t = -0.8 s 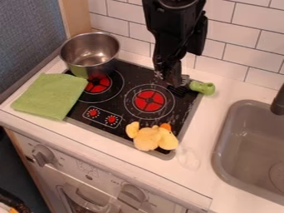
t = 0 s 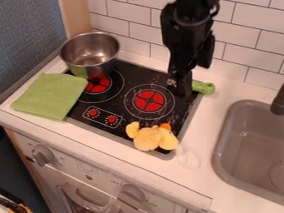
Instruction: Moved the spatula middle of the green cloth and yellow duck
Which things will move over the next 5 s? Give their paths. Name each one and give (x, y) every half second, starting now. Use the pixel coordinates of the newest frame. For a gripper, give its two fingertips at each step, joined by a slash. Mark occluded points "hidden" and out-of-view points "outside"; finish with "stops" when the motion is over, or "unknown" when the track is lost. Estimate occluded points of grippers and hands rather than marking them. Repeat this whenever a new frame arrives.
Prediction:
green-handled grey spatula: (193, 84) (193, 84) (193, 84) (193, 84) (197, 81) (197, 81) (199, 72) (197, 56) (173, 52) (141, 70) (122, 93)
black robot gripper: (181, 97)/(187, 84) (184, 99)/(189, 86) (189, 98)/(193, 85) (194, 99)/(199, 85) (199, 94)/(203, 86) (200, 93)/(203, 85) (203, 84)/(206, 76) (201, 69)/(205, 61) (174, 68)/(179, 59) (140, 86)/(145, 77) (121, 108)/(126, 99)

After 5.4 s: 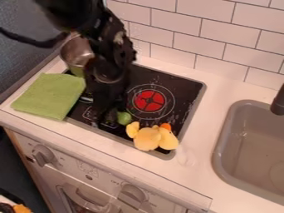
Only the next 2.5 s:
green-handled grey spatula: (108, 112) (114, 117) stops
black robot gripper: (106, 126)/(111, 117) (117, 131)/(124, 118) (127, 115)/(133, 101) (141, 84)/(147, 72) (158, 71)/(164, 60) (158, 72)/(164, 61)

